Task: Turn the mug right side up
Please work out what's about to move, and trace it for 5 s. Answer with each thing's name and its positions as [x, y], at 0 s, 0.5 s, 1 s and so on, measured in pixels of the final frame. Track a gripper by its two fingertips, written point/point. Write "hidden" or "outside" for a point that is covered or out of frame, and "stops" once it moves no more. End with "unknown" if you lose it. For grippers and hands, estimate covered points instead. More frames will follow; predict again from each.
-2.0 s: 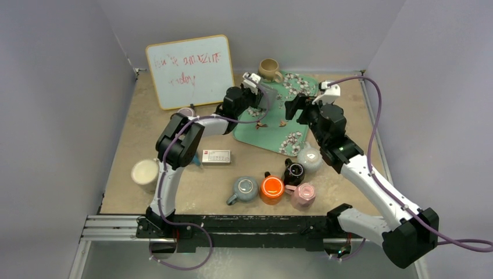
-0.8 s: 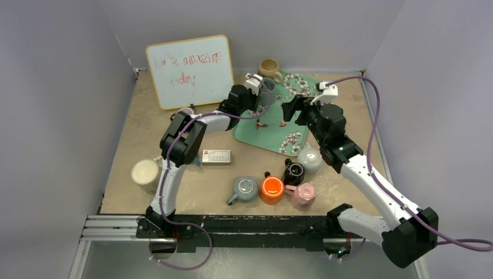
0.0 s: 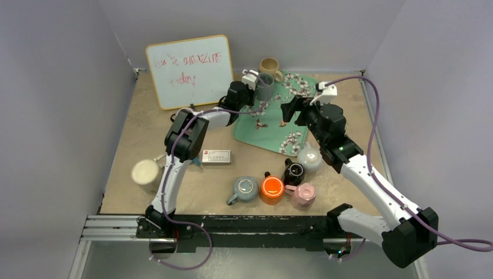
mauve mug with black handle: [186, 120] [186, 120] [186, 120] [186, 120] [186, 120] [186, 120] [186, 120] [188, 123] [188, 125] [194, 120] [204, 107]
robot's left gripper: [253, 91]/[256, 93] [249, 90]/[260, 94] [217, 79]/[239, 79] [159, 111]/[170, 96] [160, 125]/[165, 112] [169, 123]/[173, 112] [173, 122]/[177, 112] [174, 122]/[177, 116] [177, 123]/[178, 121] [185, 110]/[186, 108] [201, 92]/[202, 91]
robot's right gripper: [282, 104]/[302, 104] [281, 105]/[301, 104] [275, 108]/[296, 107] [273, 111]/[293, 109] [273, 111]/[293, 109] [273, 110]/[293, 108] stops

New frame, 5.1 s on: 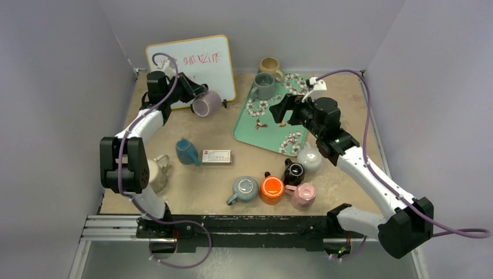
mauve mug with black handle: [206, 103] [219, 106] [226, 109] [231, 113] [235, 118] [239, 122] [244, 123] [263, 109] [294, 98] [301, 96] [302, 91]
robot's left gripper: [205, 89]/[206, 89] [220, 93]/[221, 93] [228, 96]/[229, 97] [236, 101]/[236, 101] [240, 103]/[240, 104] [238, 102]/[240, 104] [224, 94]/[236, 102] [204, 117]/[221, 125] [191, 134]/[211, 143] stops
robot's right gripper: [271, 107]/[291, 105] [262, 112]/[279, 107] [247, 101]/[252, 92] [243, 101]/[244, 93] [237, 105]/[237, 101] [239, 108]/[239, 106] [242, 111]/[243, 109] [260, 93]/[262, 91] [289, 85]/[291, 83] [298, 86]/[300, 84] [299, 80]/[301, 78]

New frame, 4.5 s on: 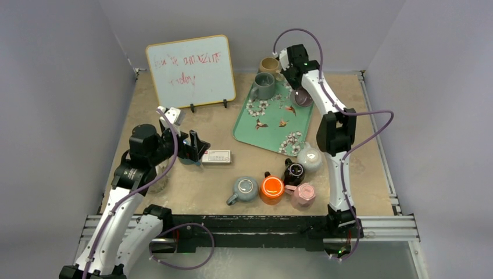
mauve mug with black handle: [301, 96] [302, 91] [302, 86] [303, 89] [303, 93] [303, 94] [303, 94] [303, 94] [303, 94] [301, 91] [300, 86]
robot's right gripper: [297, 85]/[299, 84] [300, 80]/[302, 79] [296, 74]/[298, 73] [292, 71]/[295, 70] [297, 86]/[299, 85] [293, 84]/[298, 80] [286, 79]/[299, 71] [293, 85]/[310, 78] [297, 102]/[311, 98] [301, 103]/[313, 99] [297, 97]/[307, 94]

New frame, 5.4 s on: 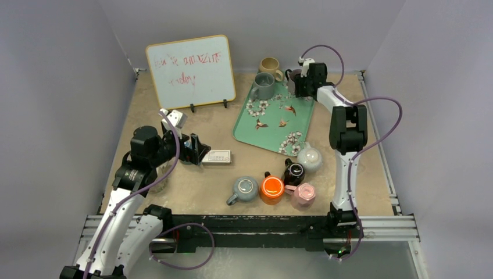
blue mug with red flower: [187, 152] [187, 152] [187, 152] [187, 152] [187, 152] [187, 152] [187, 152] [187, 152] [185, 151] [184, 151] [190, 142]
robot's left gripper: [191, 137]/[210, 147] [191, 137]/[210, 147] [190, 137]/[210, 146] [176, 138]/[199, 140] [169, 149]/[187, 139] [179, 154]/[188, 147] [187, 157]/[195, 150] [186, 157]/[191, 153] [187, 155]/[189, 153] [183, 152]/[185, 150] [188, 145]/[190, 143]
robot's right gripper: [295, 93]/[304, 91] [293, 88]/[301, 86] [291, 86]/[300, 83] [292, 82]/[309, 77] [269, 92]/[289, 85] [267, 95]/[289, 91] [268, 95]/[291, 91] [277, 94]/[301, 92] [279, 91]/[304, 89] [265, 94]/[285, 93] [241, 104]/[255, 106]

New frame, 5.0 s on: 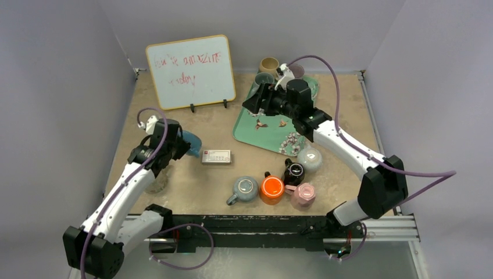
blue mug with red flower: [190, 143] [197, 127] [204, 117] [206, 114] [207, 113] [208, 111] [227, 101] [247, 91] [267, 81] [299, 90] [318, 91]
robot's left gripper: [187, 146]/[189, 144] [196, 132]/[198, 130] [203, 124]/[204, 122] [208, 123]/[209, 122] [208, 122]/[209, 120] [209, 120]/[209, 119] [208, 128]/[209, 126] [208, 137]/[217, 131] [199, 131]/[218, 134] [191, 136]/[212, 142] [187, 137]/[209, 142]
robot's right gripper: [244, 103]/[258, 104] [219, 128]/[228, 131] [215, 126]/[220, 131] [213, 125]/[215, 130] [213, 124]/[213, 128] [213, 125]/[213, 126] [215, 123]/[215, 124] [234, 103]/[234, 104] [267, 92]/[267, 94] [299, 101]/[301, 103] [318, 98]/[321, 99]

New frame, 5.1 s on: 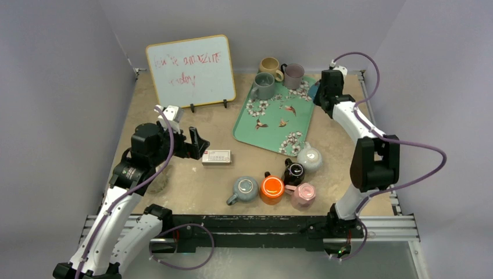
blue mug with red flower: [320, 91] hidden hidden hidden hidden hidden hidden [312, 78] stops
cream mug: [151, 175] [151, 175] [151, 175] [151, 175] [151, 175] [151, 175] [151, 175] [151, 175] [148, 175] [144, 174] [140, 169]
robot's left gripper: [187, 137]/[209, 142] [186, 136]/[208, 142] [186, 136]/[208, 142] [185, 136]/[207, 142] [184, 136]/[206, 142] [176, 137]/[199, 136] [161, 154]/[175, 137] [160, 164]/[164, 147] [157, 164]/[157, 153] [157, 164]/[157, 159] [158, 159]/[159, 157]
robot's right gripper: [319, 99]/[322, 99] [318, 94]/[320, 94] [312, 90]/[314, 90] [311, 88]/[314, 87] [308, 83]/[318, 81] [301, 83]/[323, 83] [264, 102]/[285, 99] [268, 99]/[289, 97] stops

